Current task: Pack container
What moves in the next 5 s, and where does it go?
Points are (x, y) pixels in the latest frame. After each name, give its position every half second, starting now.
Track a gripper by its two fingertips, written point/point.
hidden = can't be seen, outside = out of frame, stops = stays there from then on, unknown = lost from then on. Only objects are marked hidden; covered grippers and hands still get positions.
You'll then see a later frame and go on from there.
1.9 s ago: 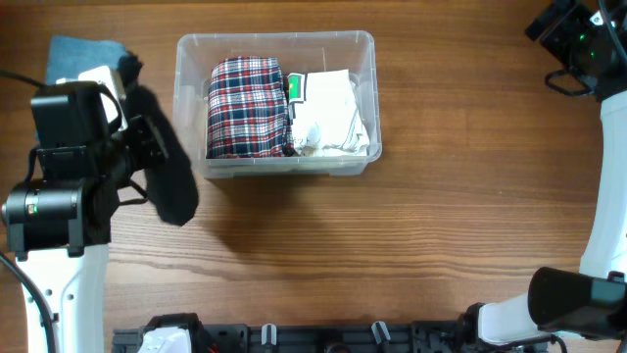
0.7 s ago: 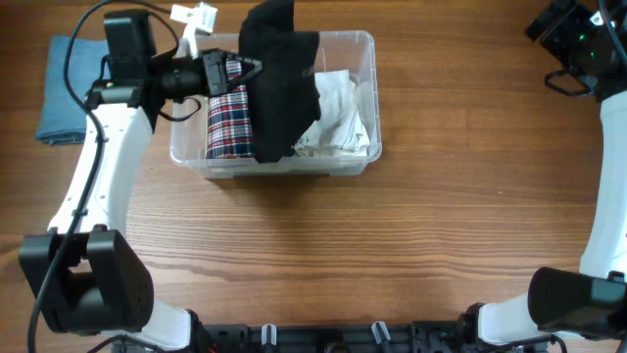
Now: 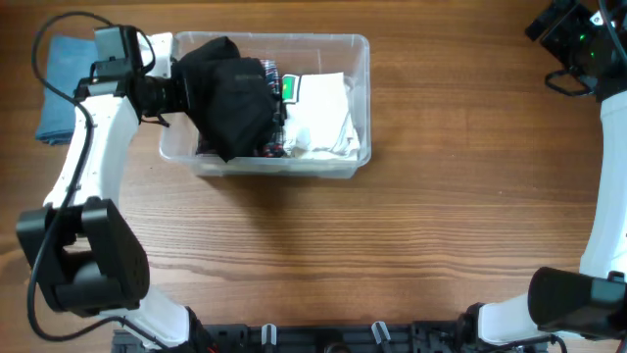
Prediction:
black folded garment: (227, 96) (223, 98) (221, 98) (212, 88) (208, 84) stops
clear plastic bin: (266, 104) (261, 105) (261, 105) (251, 101) (247, 100) (247, 100) (247, 100) (247, 100) (248, 96) (248, 91) (248, 89)
folded plaid shirt: (241, 109) (235, 110) (235, 110) (228, 104) (225, 102) (225, 102) (225, 102) (225, 102) (225, 99) stops
white garment with green print: (319, 116) (313, 117) (313, 117) (299, 120) (293, 122) (293, 122) (293, 122) (293, 122) (296, 115) (300, 106) (301, 101)
robot's left gripper: (180, 95)/(202, 94) (216, 88)/(237, 92) (208, 136)/(210, 136) (177, 115)/(177, 115) (195, 64)/(195, 64) (203, 82)/(203, 82) (254, 95)/(258, 96) (318, 85)/(321, 86) (338, 66)/(341, 67) (332, 37)/(335, 38) (309, 42)/(319, 45)

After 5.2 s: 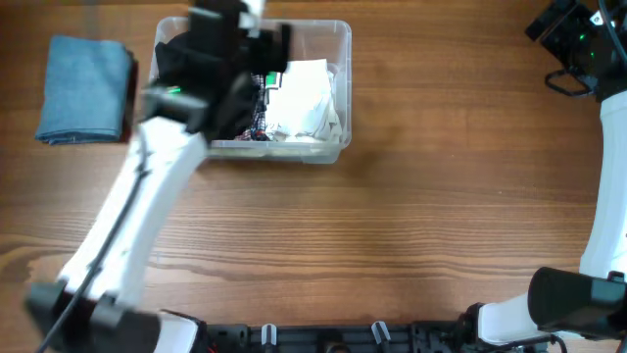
folded blue jeans: (84, 89) (84, 89) (84, 89) (78, 89) (77, 80) (141, 62) (241, 56) (291, 62) (304, 72) (303, 80) (291, 85)
robot's left gripper: (231, 21)/(287, 34) (52, 89)/(112, 78) (76, 89)/(129, 90) (77, 95)/(126, 99) (80, 102)/(83, 102) (93, 52)/(97, 51) (284, 38)/(286, 37) (286, 52)/(288, 49) (305, 70)/(307, 67) (295, 82)/(313, 58) (255, 89)/(279, 67)

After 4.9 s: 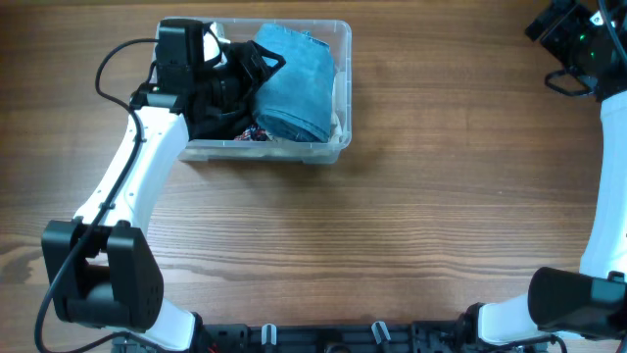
robot's left gripper: (261, 88)/(282, 64) (223, 86)/(258, 70) (275, 63)/(282, 63) (272, 73)/(280, 73) (265, 107)/(275, 107) (261, 111)/(283, 112) (201, 126)/(259, 126) (113, 107)/(179, 101) (143, 166)/(201, 170) (162, 183)/(213, 185) (160, 187)/(211, 185)

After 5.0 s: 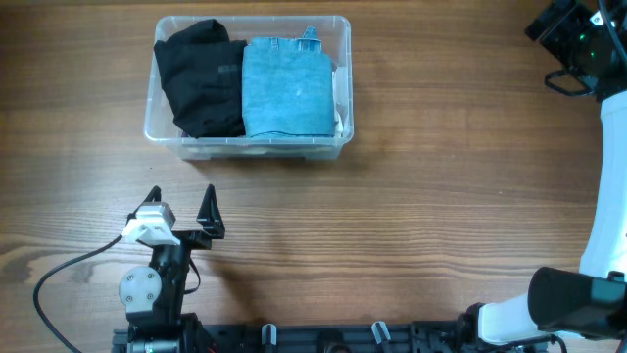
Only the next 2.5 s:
robot's right gripper: (541, 18)/(590, 56) (542, 18)/(590, 56) (505, 52)/(572, 71) (440, 175)/(498, 167) (435, 179)/(493, 169) (434, 184)/(489, 175)

